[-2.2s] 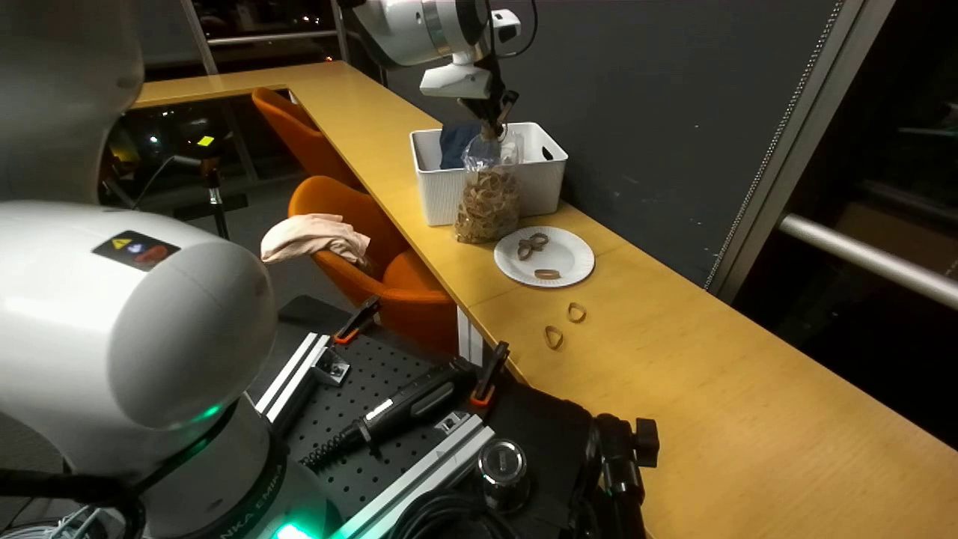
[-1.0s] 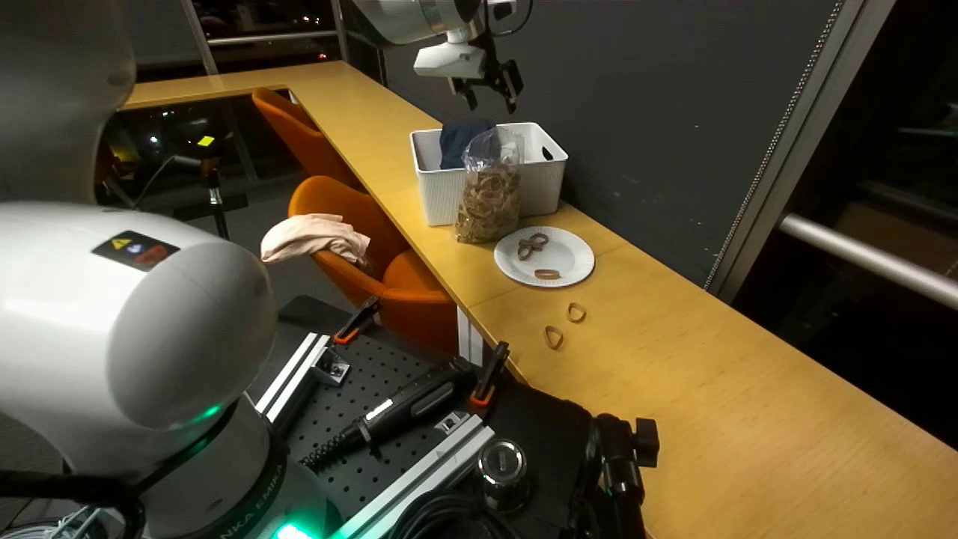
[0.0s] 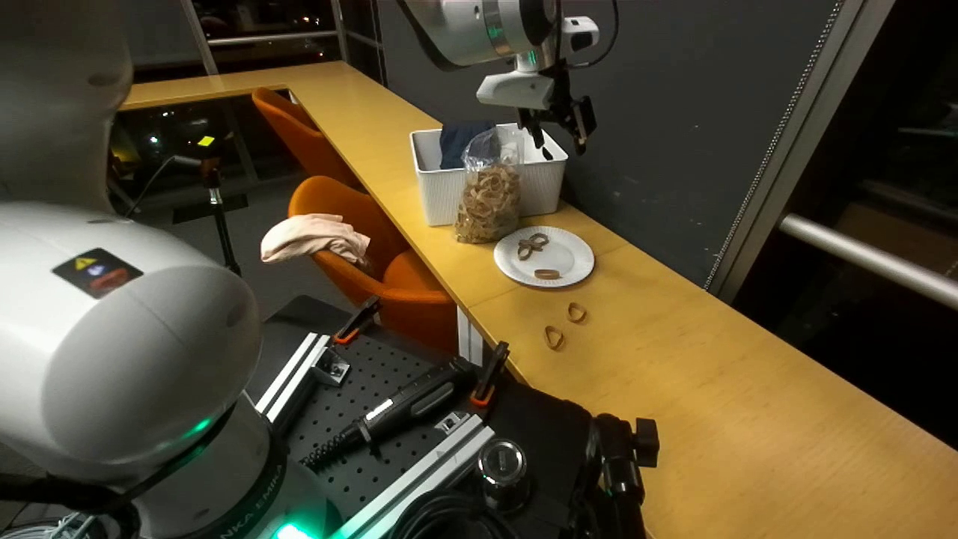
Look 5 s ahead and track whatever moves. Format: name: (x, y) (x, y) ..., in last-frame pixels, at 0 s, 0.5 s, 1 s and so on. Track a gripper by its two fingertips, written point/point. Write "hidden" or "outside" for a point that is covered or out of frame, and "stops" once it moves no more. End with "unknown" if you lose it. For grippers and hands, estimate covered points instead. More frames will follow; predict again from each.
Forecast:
gripper: (580, 152)/(542, 146) (583, 220)/(546, 211) (567, 237)/(529, 232) (560, 235)/(521, 236) (550, 234)/(512, 239) (554, 238)/(517, 244) (555, 240)/(518, 248) (551, 236)/(517, 246) (545, 236)/(513, 248) (544, 236)/(519, 246) (532, 238)/(524, 241)

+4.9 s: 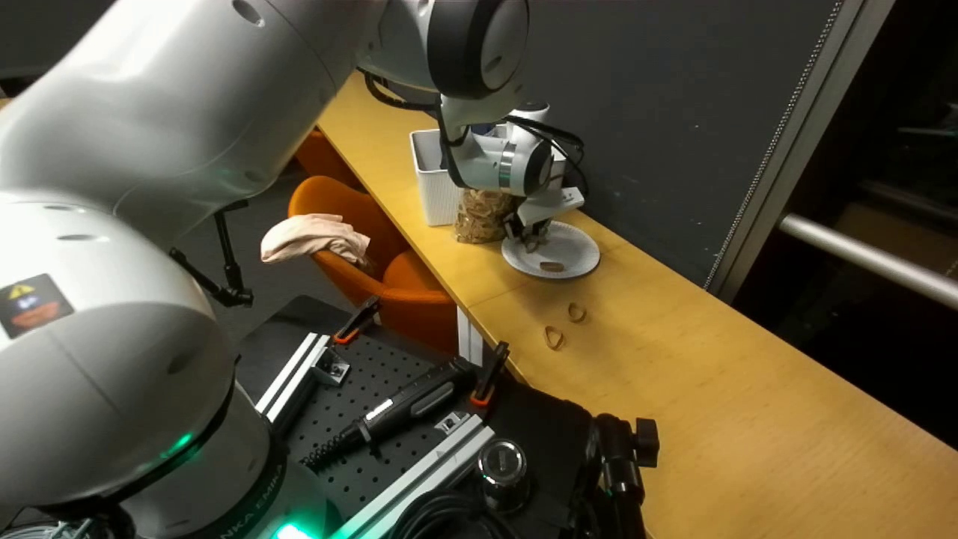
clump of tan rubber bands: (533, 240) (531, 238) (528, 235) (533, 200) (538, 165) (518, 129) hidden hidden hidden hidden hidden
gripper: (534, 238)/(522, 243) (529, 239)/(527, 240) (524, 234)/(522, 235) (537, 217)/(534, 218) (543, 167)/(540, 168) (518, 122)/(516, 124) (496, 130)/(493, 131) (501, 130)/(482, 138) (512, 119)/(474, 133) (533, 116)/(493, 131) (573, 131)/(529, 146)

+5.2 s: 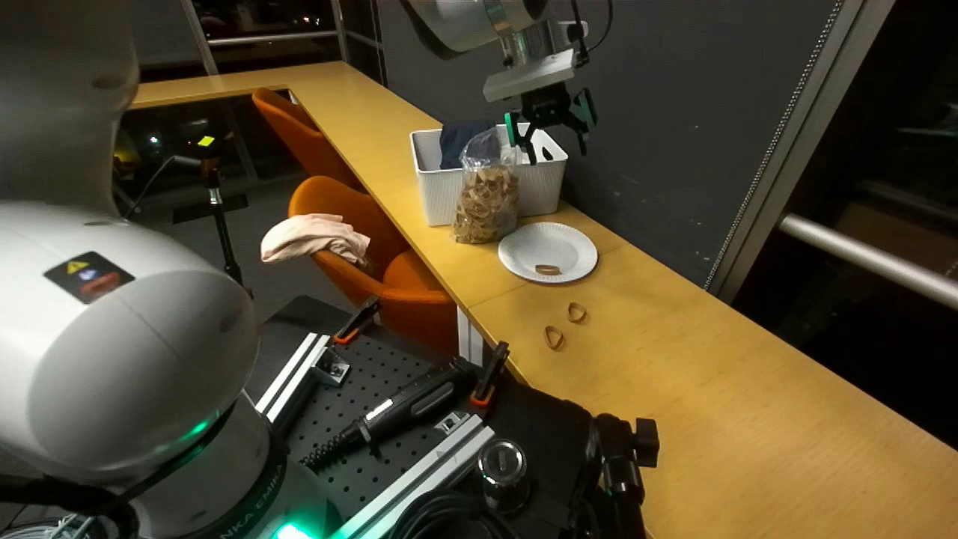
tan rubber band: (548, 269) (548, 269) (548, 269) (548, 269) (548, 269) (545, 268) (540, 266) (538, 252) (546, 194) (531, 144) (507, 135)
gripper: (582, 152)/(536, 162) (577, 213)/(535, 210) (544, 246)/(506, 239) (560, 266)/(522, 258) (561, 272)/(525, 264) (553, 270)/(532, 265) (540, 266)/(539, 266) (536, 259)/(536, 259) (549, 203)/(548, 202) (537, 133)/(536, 133) (504, 135)/(503, 135)

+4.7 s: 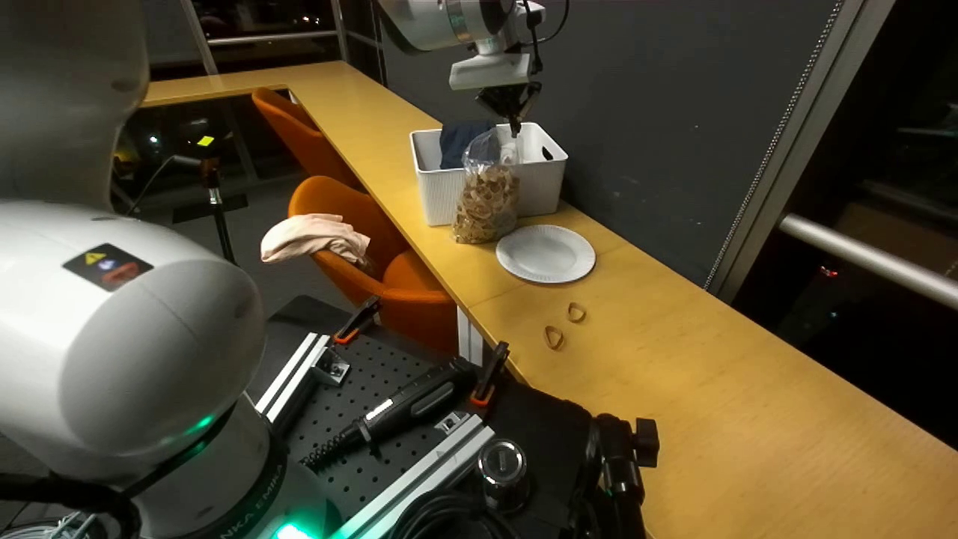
gripper: (516, 130)/(515, 130) (501, 140)/(497, 140) (509, 144)/(484, 146) (525, 138)/(485, 141) (561, 172)/(514, 172) (577, 259)/(528, 249) (558, 304)/(515, 292) (566, 331)/(522, 317) (566, 339)/(530, 327) (559, 335)/(547, 331) (559, 325)/(558, 325)

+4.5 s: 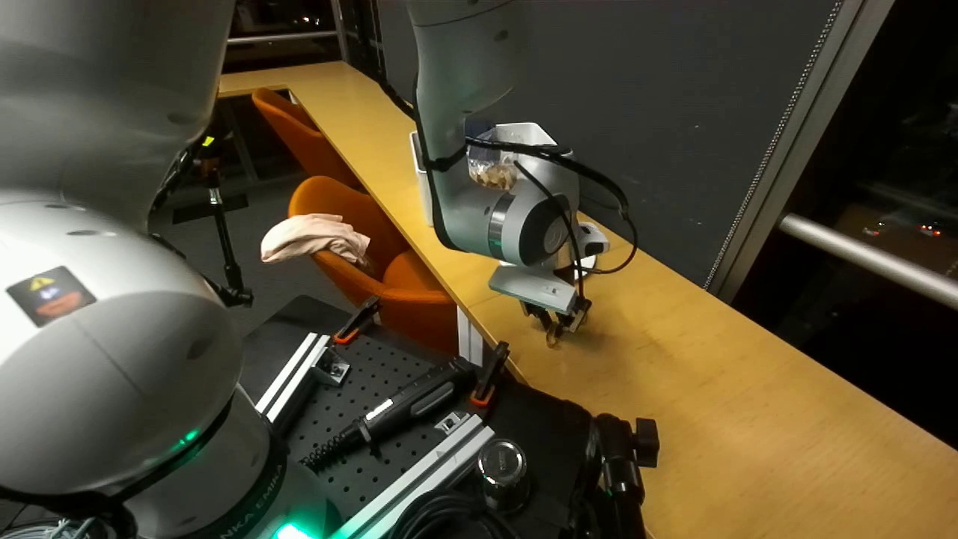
tan rubber band: (554, 335) (566, 323) (578, 311) (579, 310) (576, 316) (569, 317) (567, 316) (563, 323) stops
tan rubber band: (576, 313) (576, 313) (576, 313) (576, 313) (573, 313) (561, 314) (561, 313) (567, 314) (565, 314) (556, 313) (557, 313)
gripper: (559, 334)/(548, 331) (560, 325)/(559, 324) (580, 310)/(579, 309) (582, 305)/(580, 305) (590, 315)/(567, 308) (590, 317)/(563, 310) (570, 311)/(567, 311) (579, 316)/(569, 313) (587, 321)/(556, 310) (585, 325)/(549, 310) (572, 328)/(550, 318)

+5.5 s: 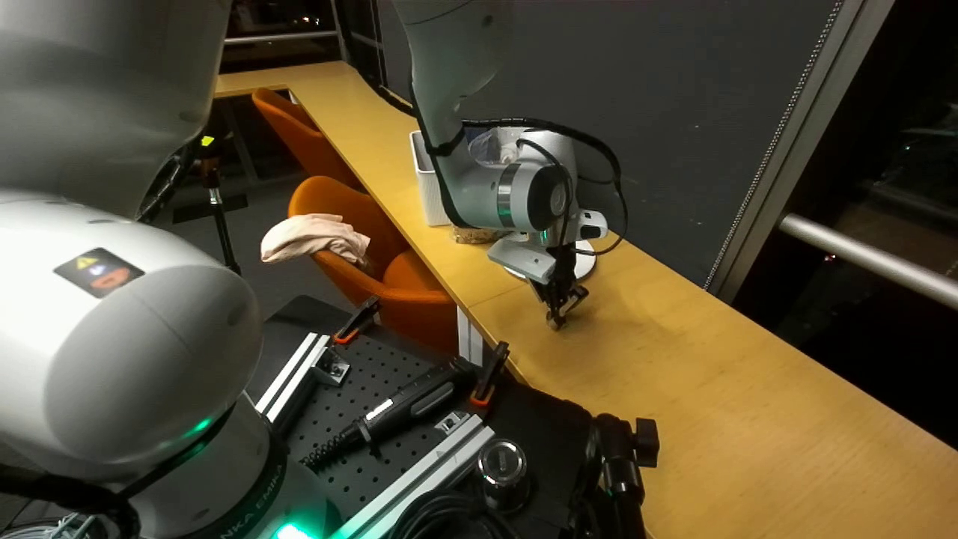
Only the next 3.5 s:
tan rubber band: (555, 322) (578, 297) (597, 258) (598, 199) (556, 156) (512, 142) (491, 151) (484, 150)
tan rubber band: (555, 316) (577, 292) (595, 253) (597, 195) (555, 151) (510, 139) (489, 148) (482, 147)
gripper: (560, 323)/(557, 321) (574, 302)/(573, 301) (603, 261)/(601, 261) (611, 197)/(609, 197) (559, 141)/(558, 141) (516, 140)/(515, 140) (497, 148)/(496, 148) (491, 148)/(489, 148)

